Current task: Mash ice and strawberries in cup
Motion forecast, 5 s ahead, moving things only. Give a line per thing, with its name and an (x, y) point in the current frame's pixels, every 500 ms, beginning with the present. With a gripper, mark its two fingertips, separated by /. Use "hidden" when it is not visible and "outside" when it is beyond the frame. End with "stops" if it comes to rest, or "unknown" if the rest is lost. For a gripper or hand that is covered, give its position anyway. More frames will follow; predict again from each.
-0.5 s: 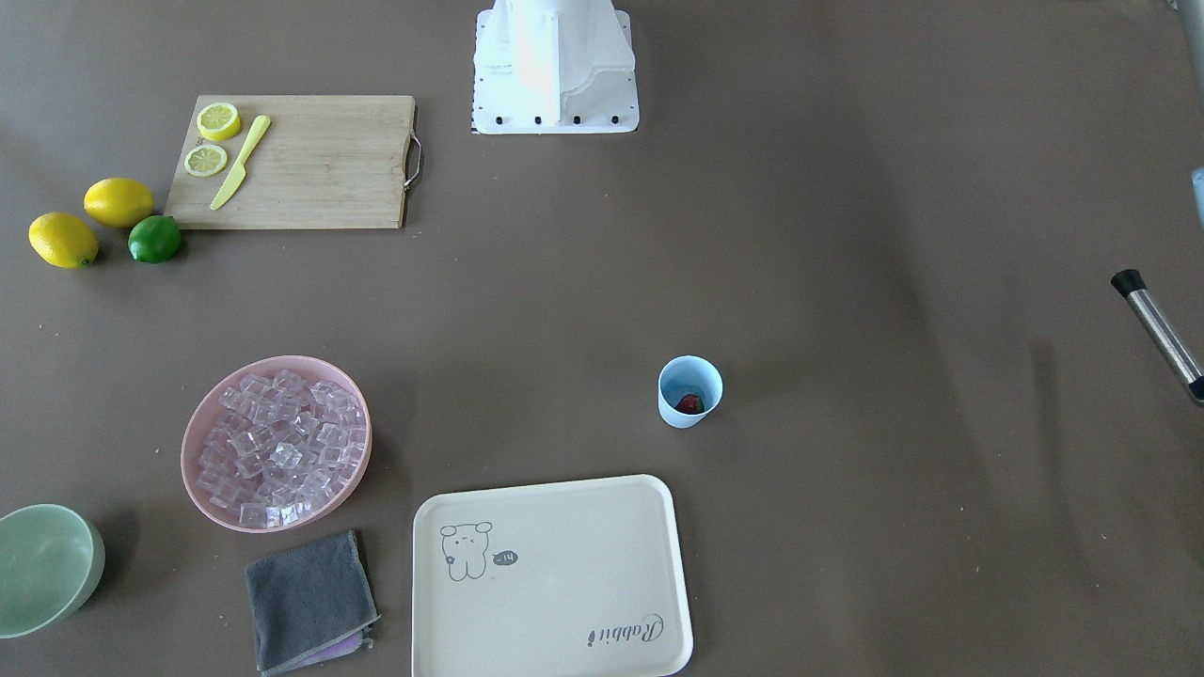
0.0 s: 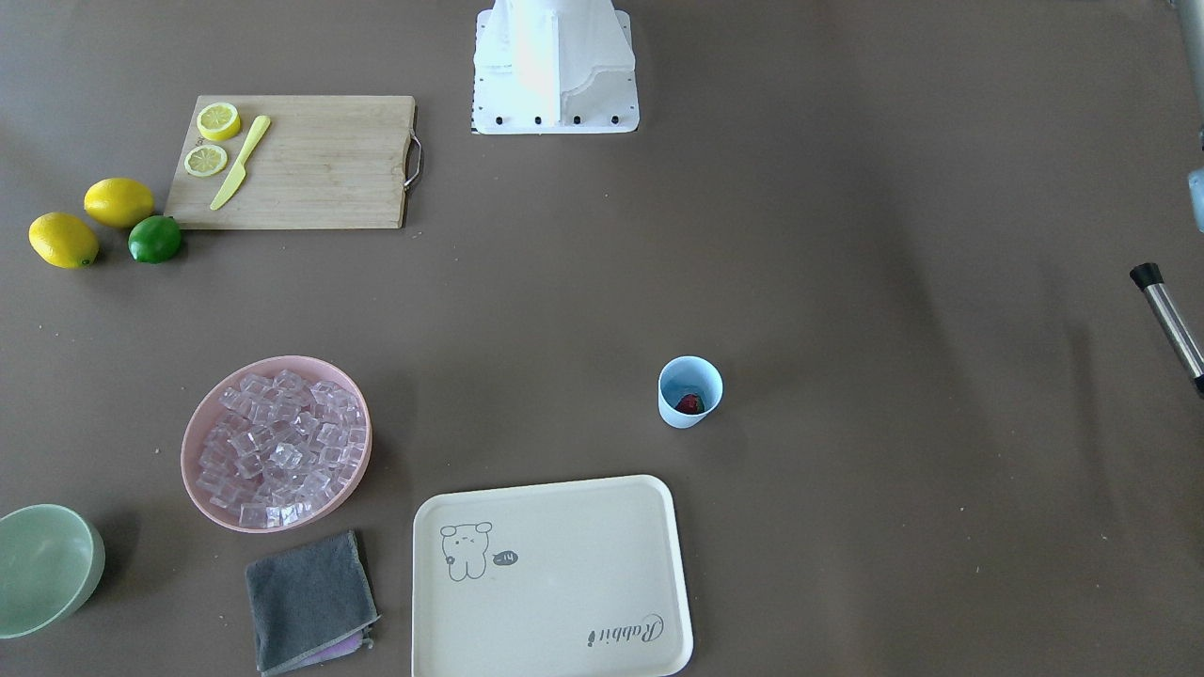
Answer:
steel muddler with black tip: (1178, 337) (1161, 338) (1145, 339) (1136, 344) stops
robot's left gripper: outside/(1187, 388) (1189, 397)/(1169, 395) (1189, 398)/(1170, 397) (1180, 400)/(1160, 399) outside/(1152, 405) outside/(1194, 433) outside outside outside outside outside

